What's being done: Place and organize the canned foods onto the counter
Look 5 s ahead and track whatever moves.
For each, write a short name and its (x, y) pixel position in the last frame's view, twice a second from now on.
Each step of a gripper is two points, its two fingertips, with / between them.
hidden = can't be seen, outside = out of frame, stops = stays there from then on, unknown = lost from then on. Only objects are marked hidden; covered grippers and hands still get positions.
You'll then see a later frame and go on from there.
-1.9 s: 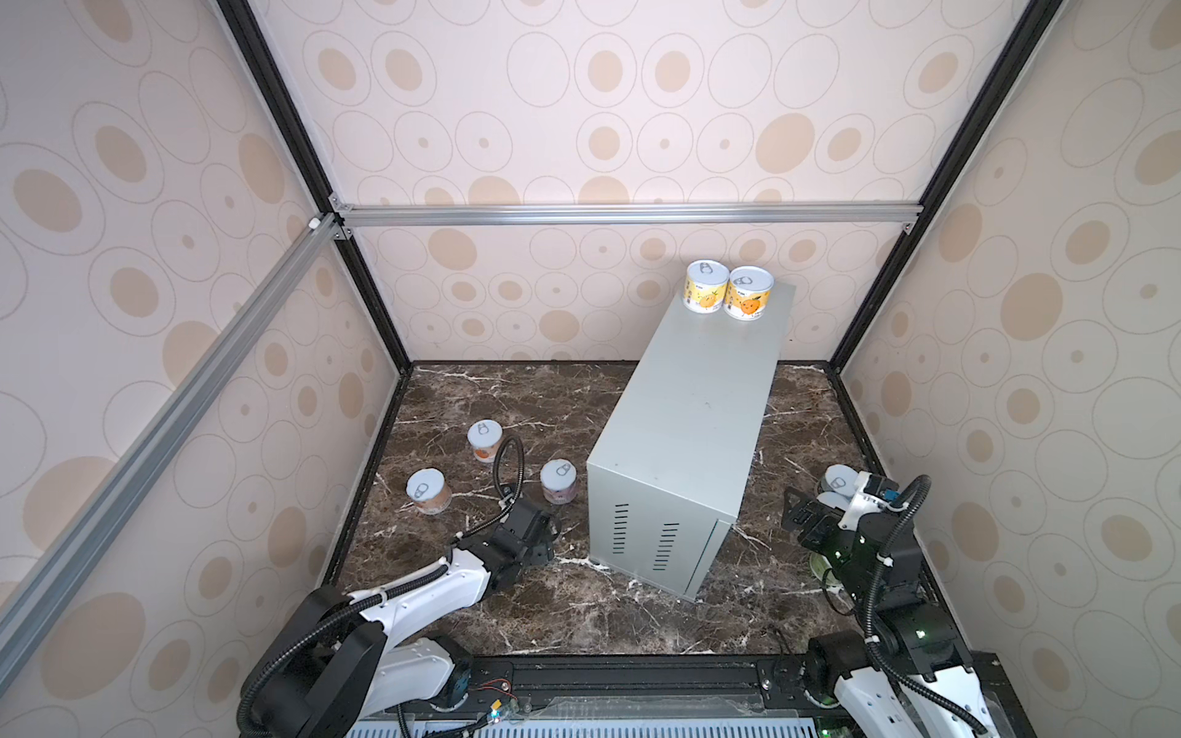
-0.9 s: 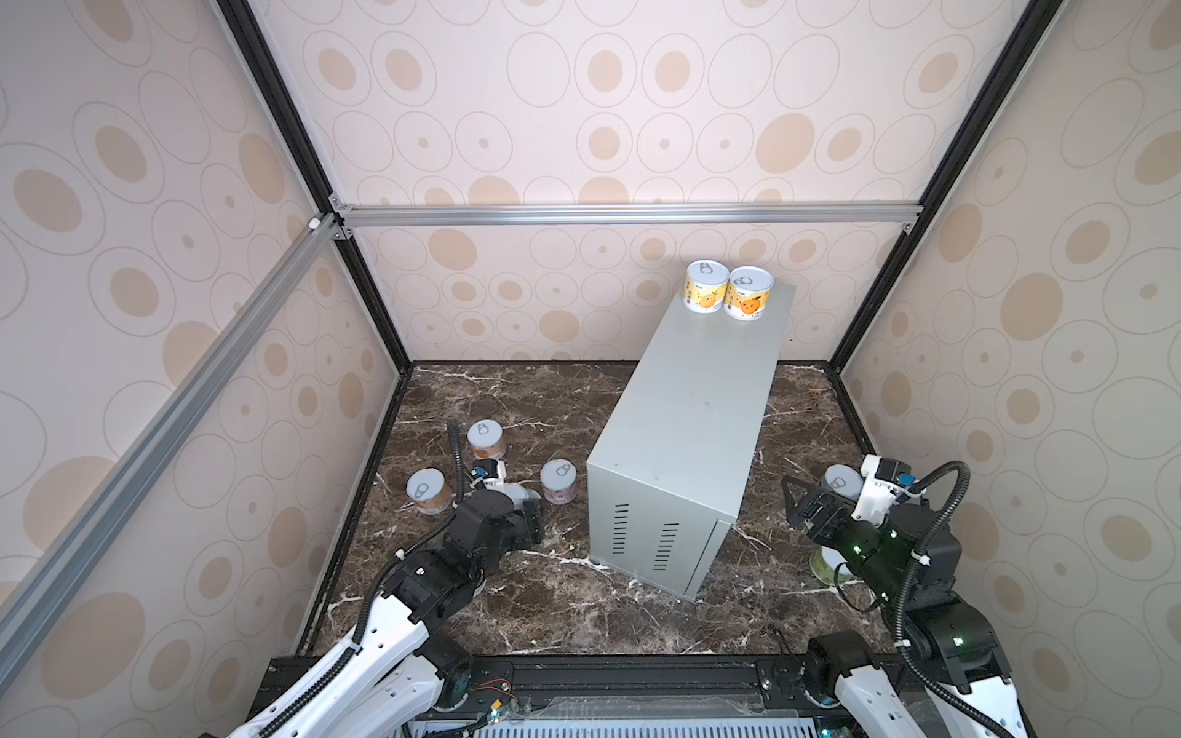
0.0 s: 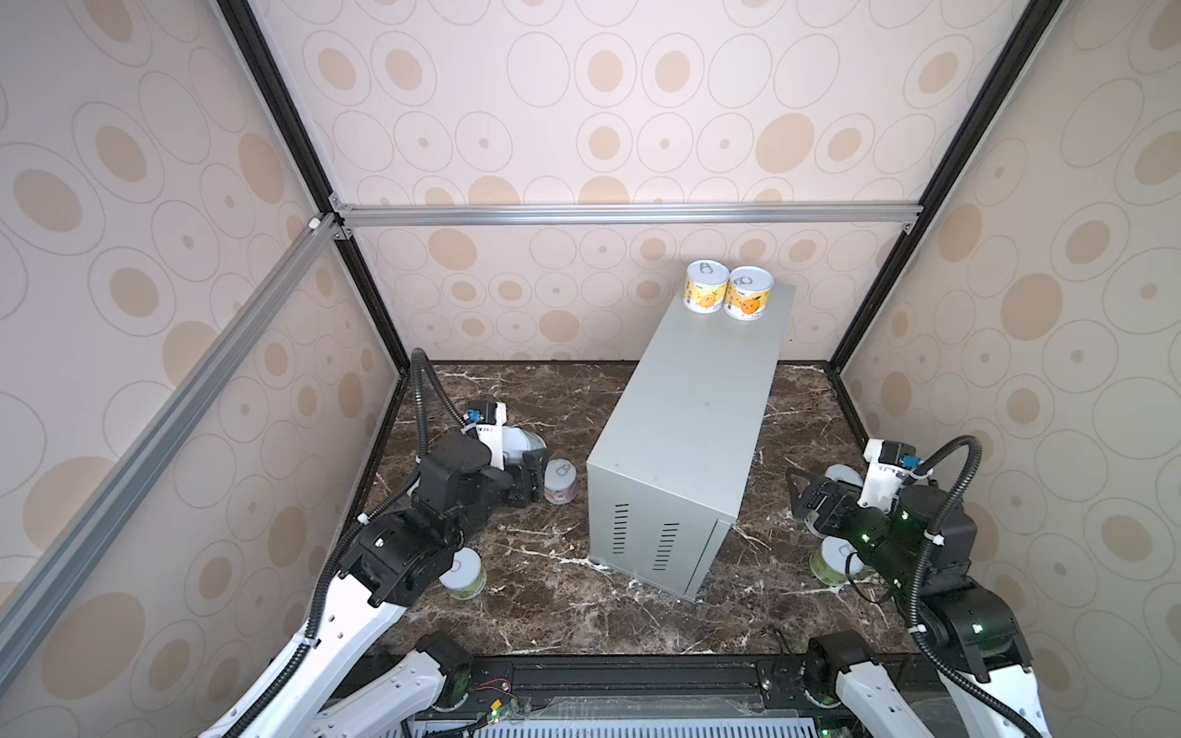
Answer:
light blue can: (522, 456) (545, 406) (579, 363) (618, 359) (645, 363) (664, 368) (670, 375) (668, 376) (668, 375) (668, 369) (685, 347)
robot's left gripper: (505, 450)/(546, 453) (523, 401)/(566, 407) (561, 358)/(604, 368) (607, 355)/(648, 370) (629, 365)/(668, 384) (646, 359)/(692, 385) (635, 359)/(686, 390) (635, 379)/(684, 410) (637, 365)/(685, 392) (648, 362)/(684, 381) (664, 339)/(699, 357)

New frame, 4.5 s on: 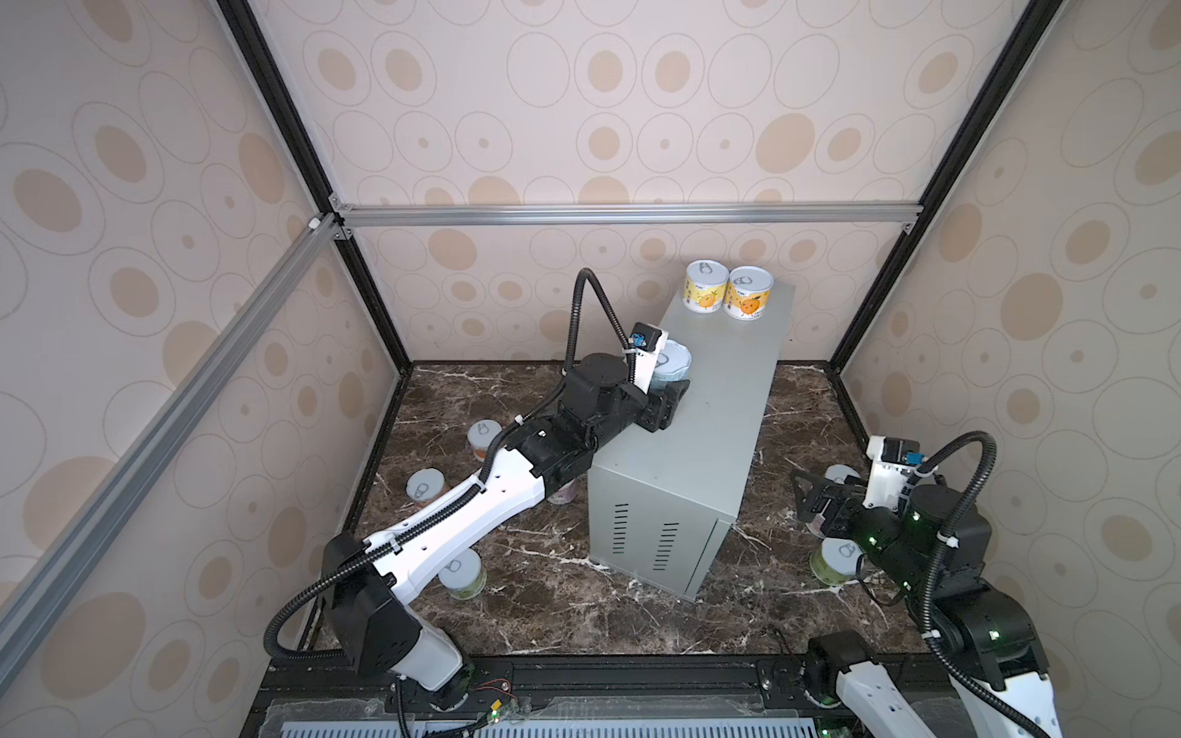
light blue can: (668, 369) (685, 347) (701, 317) (696, 314) stops
robot's left gripper: (648, 362)/(684, 381) (664, 339)/(699, 357) (683, 309)/(716, 324) (675, 305)/(708, 319) (674, 303)/(714, 321) (674, 299)/(718, 319) (654, 289)/(702, 311) (591, 325)/(645, 347) (518, 383)/(574, 394) (498, 433)/(550, 436) (504, 447)/(553, 450)
robot's right gripper: (793, 471)/(845, 479) (793, 472)/(844, 480) (791, 472)/(843, 481) (789, 472)/(841, 480) (787, 471)/(839, 480) (792, 466)/(845, 475) (811, 466)/(868, 479) (820, 480)/(880, 496) (806, 493)/(865, 510) (802, 490)/(858, 511) (820, 489)/(867, 524)

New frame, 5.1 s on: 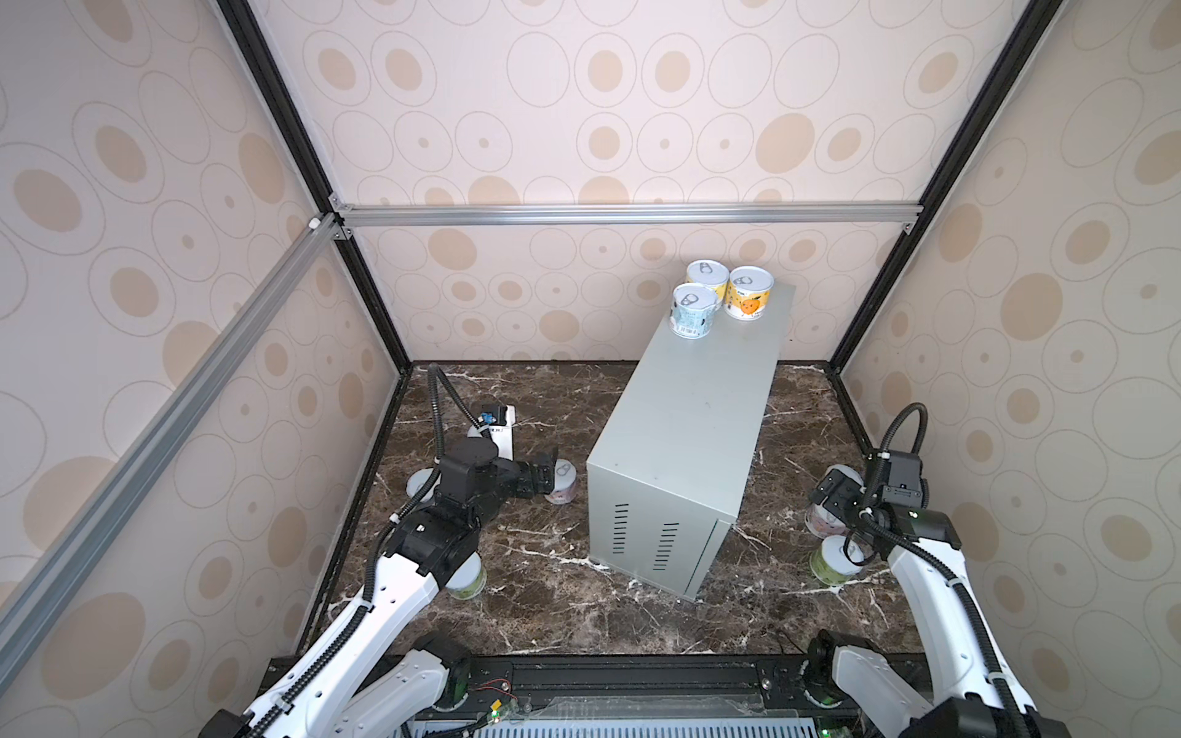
pale blue can with brown picture: (838, 487) (838, 487) (838, 486) (832, 481) (811, 474) (789, 466) (786, 465) (787, 462) (789, 453) (795, 446) (812, 434)
robot's right gripper: (822, 489)/(868, 524) (830, 471)/(873, 505) (837, 464)/(878, 497) (821, 463)/(859, 494) (776, 451)/(815, 473) (765, 455)/(806, 473) (767, 462)/(802, 477) (767, 464)/(800, 477) (767, 446)/(802, 458) (772, 441)/(810, 453) (792, 427)/(834, 437)

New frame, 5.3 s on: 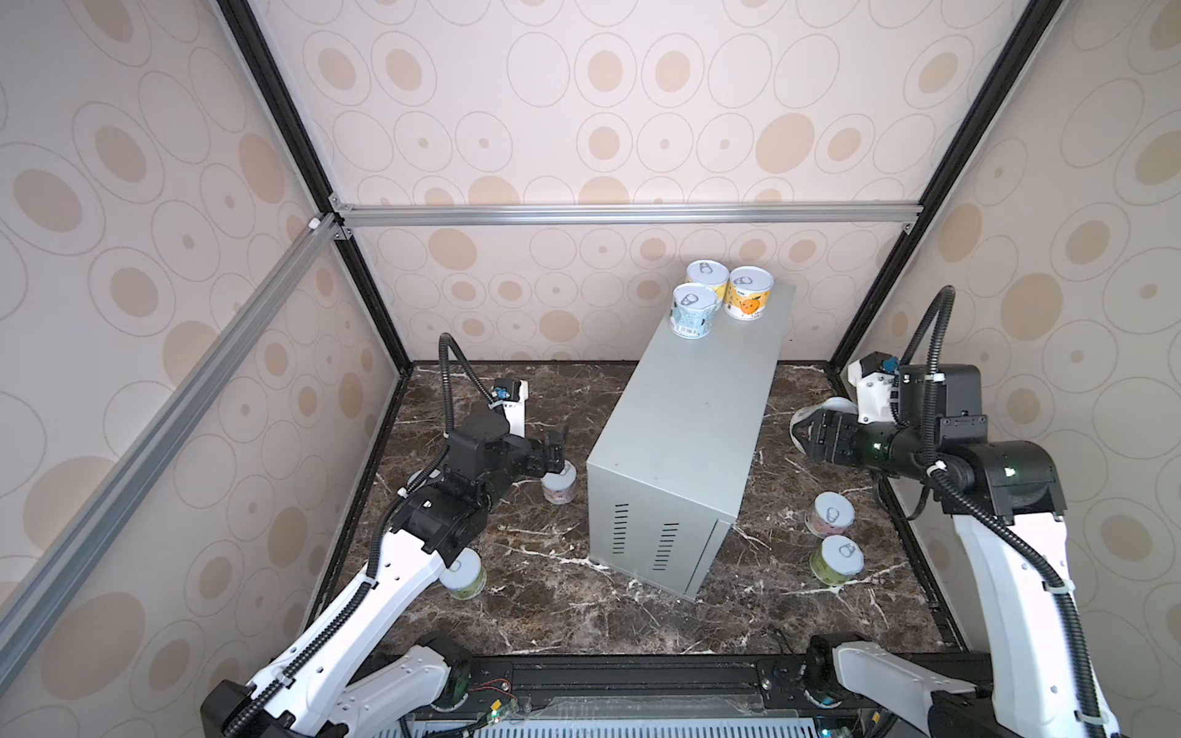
pale blue can with brown picture: (821, 428) (791, 395) (759, 368) (743, 357) (739, 357) (742, 357) (740, 350) (737, 335) (742, 323) stops
robot's right gripper: (795, 429)/(837, 436) (778, 400)/(822, 399) (730, 379)/(773, 373) (718, 368)/(761, 362) (710, 369)/(761, 360) (723, 372)/(773, 366) (726, 366)/(764, 364) (721, 354)/(757, 352) (726, 343)/(762, 342) stops

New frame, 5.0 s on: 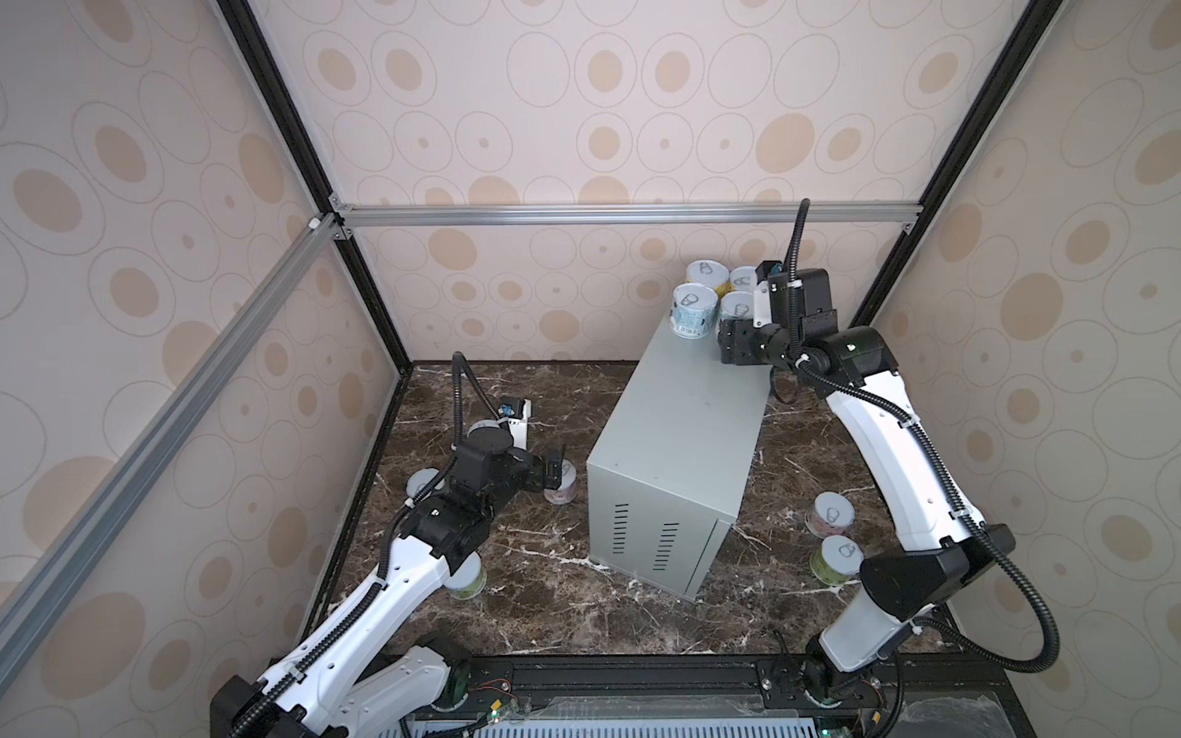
pink can: (557, 482) (557, 482) (557, 482) (557, 482) (557, 482) (557, 482) hidden hidden hidden (546, 444) (548, 419)
robot's left gripper: (512, 437)/(561, 445) (500, 436)/(552, 442) (504, 437)/(554, 442) (517, 451)/(565, 456) (529, 466)/(574, 470) (532, 481)/(575, 485) (534, 488)/(574, 492) (538, 482)/(569, 485) (534, 469)/(566, 471) (527, 461)/(561, 464) (527, 434)/(562, 438)
robot's right gripper: (720, 336)/(762, 335) (742, 339)/(795, 338) (783, 397)/(839, 402) (782, 466)/(828, 486) (772, 479)/(815, 501) (766, 481)/(807, 503) (762, 479)/(802, 500) (760, 480)/(800, 500) (758, 481)/(797, 501) (756, 484)/(796, 504) (751, 488)/(789, 507)

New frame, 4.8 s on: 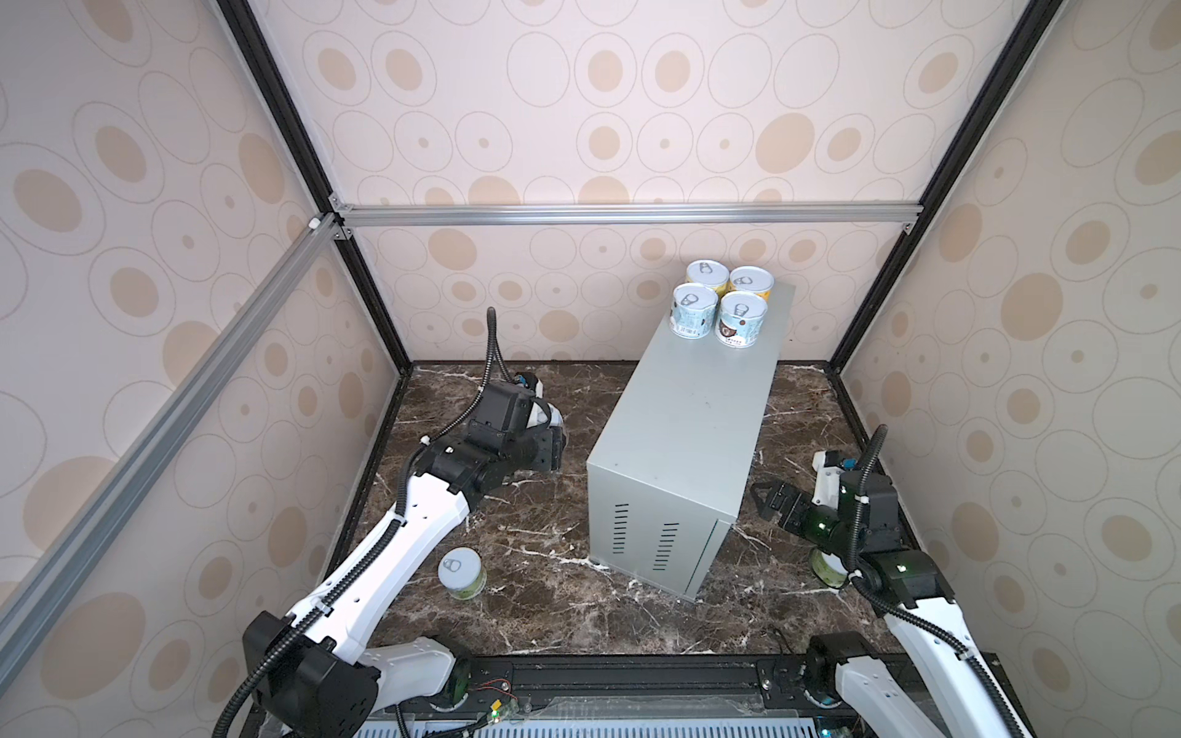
pink can: (544, 428) (555, 402) (561, 375) (608, 378) (644, 380) (664, 373) (664, 373) (662, 373) (663, 372) (667, 364) (681, 347)
robot's left gripper: (526, 437)/(560, 440) (534, 411)/(571, 419) (537, 380)/(577, 393) (589, 379)/(625, 397) (622, 380)/(657, 399) (639, 370)/(679, 393) (632, 358)/(684, 388) (603, 402)/(635, 417) (623, 395)/(653, 409) (638, 380)/(666, 391) (656, 362)/(683, 371)

